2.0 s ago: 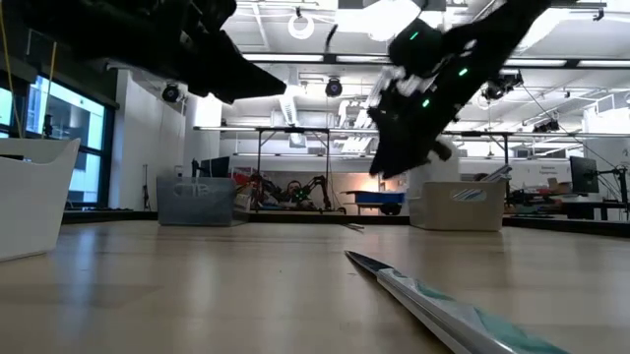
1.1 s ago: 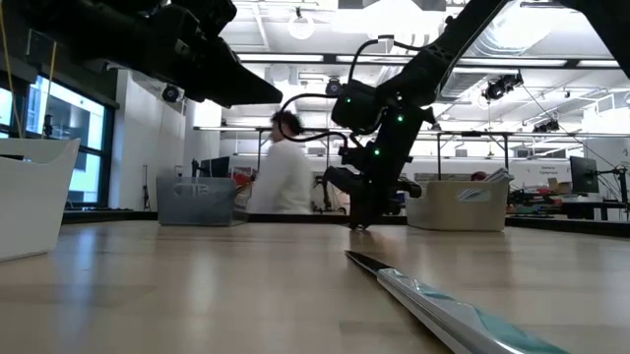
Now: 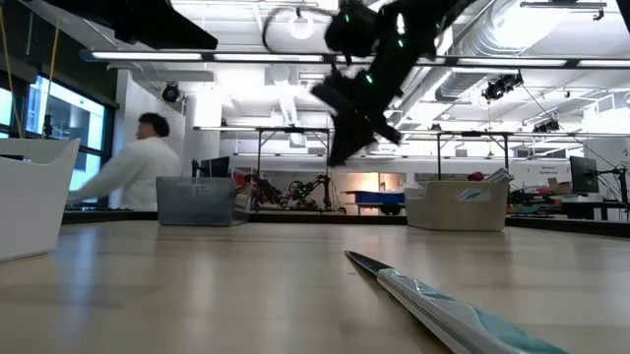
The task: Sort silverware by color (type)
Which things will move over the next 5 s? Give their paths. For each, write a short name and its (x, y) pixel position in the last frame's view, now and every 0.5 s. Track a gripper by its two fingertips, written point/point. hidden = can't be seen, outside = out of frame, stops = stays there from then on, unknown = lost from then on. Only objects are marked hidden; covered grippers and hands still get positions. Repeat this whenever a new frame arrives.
thin gold utensil: (321, 167) (282, 148) (254, 178) (247, 185) (245, 184) stops
robot's left gripper: (217, 43)/(217, 43) (216, 48)/(216, 48) (215, 50)/(215, 50) (214, 53)/(214, 53) (213, 54)/(213, 54) (212, 55)/(212, 55) (211, 50)/(211, 50) stops
robot's right gripper: (334, 170)/(334, 170) (289, 147)/(289, 147) (261, 170)/(261, 170) (256, 179)/(257, 180) (246, 161)/(253, 164) (261, 133)/(261, 133) (261, 169)/(261, 169) (264, 163)/(264, 163) (250, 174)/(250, 174) (247, 133)/(247, 133) (311, 146)/(311, 146)

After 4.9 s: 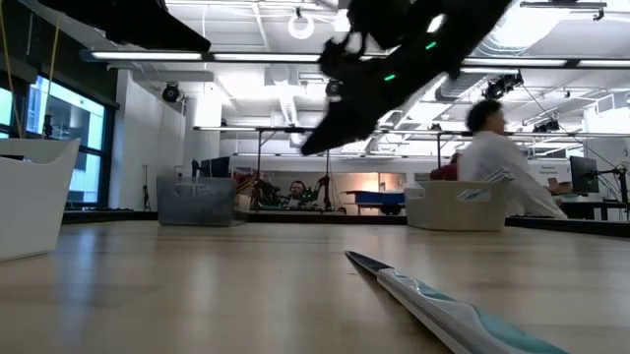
knife with green and white handle: (457, 317) (457, 317) (459, 317) (421, 299) (423, 266) (423, 266) (426, 266) (446, 265) (477, 262) (522, 259) (524, 257)
robot's right gripper: (295, 151)/(295, 151) (387, 182)/(387, 182) (367, 253)/(367, 253) (357, 257)/(357, 257) (394, 199)/(394, 199) (403, 171)/(399, 174) (408, 238)/(406, 239) (449, 225)/(447, 226) (404, 257)/(400, 258) (475, 259)/(472, 260) (553, 215)/(547, 223)

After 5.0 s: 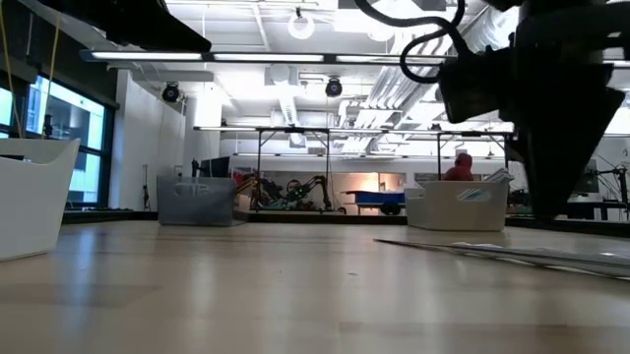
knife with green and white handle: (524, 257) (526, 257) (513, 253) (500, 250) (472, 214) (474, 142) (473, 149) (471, 163) (472, 177) (472, 188) (472, 188)
robot's left gripper: (210, 46)/(210, 46) (210, 46)/(210, 46) (210, 46)/(210, 46) (210, 47)/(210, 47) (210, 47)/(210, 47) (210, 47)/(210, 47) (208, 51)/(208, 51) (208, 51)/(208, 51) (209, 51)/(209, 51) (215, 76)/(215, 76) (200, 84)/(200, 84)
robot's right gripper: (553, 215)/(547, 223) (564, 250)/(566, 257) (559, 268)/(559, 268) (556, 270)/(552, 268) (508, 232)/(507, 231) (485, 133)/(485, 133) (486, 145)/(486, 144) (495, 150)/(496, 150) (480, 165)/(483, 165) (424, 153)/(426, 154) (416, 99)/(416, 99)

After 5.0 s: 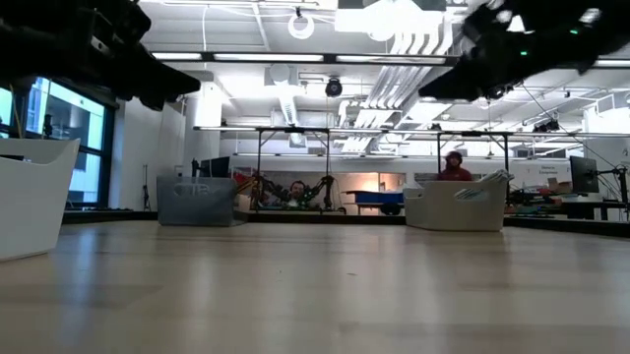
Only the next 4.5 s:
robot's left gripper: (200, 84)/(200, 84) (191, 88)/(191, 88) (177, 95)/(177, 95) (172, 98)/(172, 98) stops
robot's right gripper: (416, 99)/(416, 99) (462, 77)/(462, 77) (482, 77)/(482, 77) (478, 104)/(478, 104) (476, 109)/(476, 109) (476, 114)/(476, 114) stops

